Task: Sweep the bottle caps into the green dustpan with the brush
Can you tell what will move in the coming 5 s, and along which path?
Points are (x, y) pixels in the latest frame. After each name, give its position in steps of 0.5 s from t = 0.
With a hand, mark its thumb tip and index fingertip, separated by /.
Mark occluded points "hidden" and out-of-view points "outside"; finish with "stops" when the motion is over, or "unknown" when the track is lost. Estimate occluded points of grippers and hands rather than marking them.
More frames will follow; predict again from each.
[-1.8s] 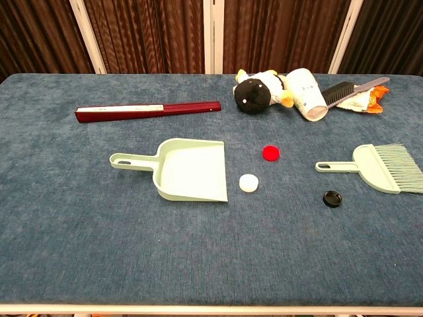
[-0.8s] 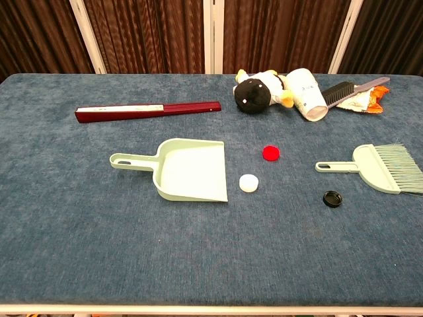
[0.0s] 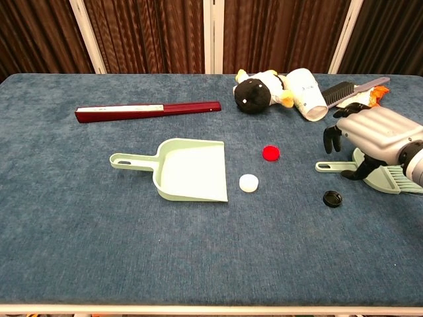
green dustpan: (182, 170) (182, 170) (182, 170) (182, 170) (182, 170) (181, 170) (177, 171) (175, 173) (179, 166) (186, 168) (192, 172)
green hand brush: (381, 168) (382, 168) (381, 168) (388, 148) (405, 107) (417, 84) (420, 90) (422, 91) (420, 99) (379, 147) (345, 166)
left robot hand: outside outside outside outside outside (118, 168)/(129, 144) (135, 167)/(141, 150) (131, 162)/(136, 146) (134, 164)/(134, 149) (139, 165)/(140, 150) (145, 167)/(146, 152)
right robot hand: (342, 174)/(329, 152) (345, 174)/(334, 158) (344, 174)/(334, 160) (351, 149)/(341, 133) (370, 103)/(364, 86) (387, 78)/(382, 62) (391, 86)/(385, 70) (395, 87)/(389, 70) (393, 93)/(385, 76) (352, 126)/(343, 110) (322, 144)/(316, 126)

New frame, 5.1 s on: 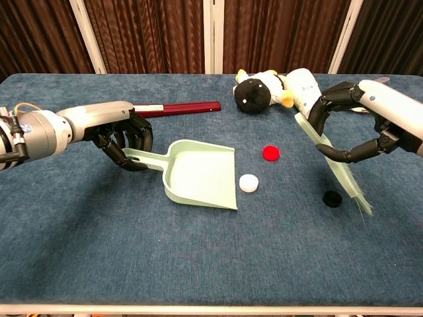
green dustpan: (193, 173) (192, 174) (189, 172) (194, 171) (199, 173) (201, 177) (200, 179) (200, 181) (199, 182) (198, 182) (194, 178)
green hand brush: (339, 168) (307, 169) (258, 162) (266, 138) (265, 138) (236, 147) (231, 135) (265, 164) (238, 169) (213, 165) (205, 146)
red bottle cap: (271, 153) (271, 153) (266, 150) (265, 150) (260, 153) (236, 167) (217, 174) (217, 176) (216, 178) (214, 178) (197, 173)
white bottle cap: (249, 183) (249, 183) (249, 183) (248, 182) (247, 182) (245, 184) (235, 192) (235, 194) (233, 195) (212, 193) (198, 188)
black bottle cap: (332, 199) (312, 198) (264, 195) (258, 195) (256, 195) (256, 195) (256, 195) (256, 195) (252, 195) (230, 198) (213, 197)
left robot hand: (146, 167)/(147, 153) (145, 168)/(146, 154) (143, 169)/(142, 155) (148, 169)/(147, 155) (153, 169)/(153, 155) (155, 174)/(155, 159) (155, 176)/(155, 160) (155, 178)/(155, 162) (153, 180)/(153, 164) (152, 179)/(151, 164) (148, 174)/(147, 159)
right robot hand: (317, 147)/(312, 128) (288, 149)/(286, 132) (239, 143)/(236, 125) (249, 117)/(243, 101) (246, 119)/(239, 104) (216, 128)/(210, 113) (212, 113)/(206, 96) (243, 147)/(235, 130) (214, 154)/(208, 137) (190, 148)/(184, 131) (182, 128)/(175, 111)

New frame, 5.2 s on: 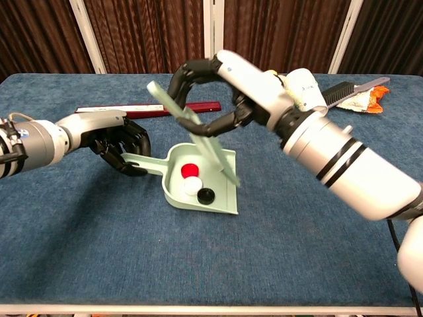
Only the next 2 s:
green hand brush: (202, 139) (299, 132) (331, 155) (333, 160) (333, 160)
left robot hand: (146, 172)/(145, 157) (138, 161)/(149, 134) (91, 125)/(104, 90) outside outside
right robot hand: (178, 120)/(172, 103) (270, 120)/(262, 105) (322, 146)/(294, 124) outside outside

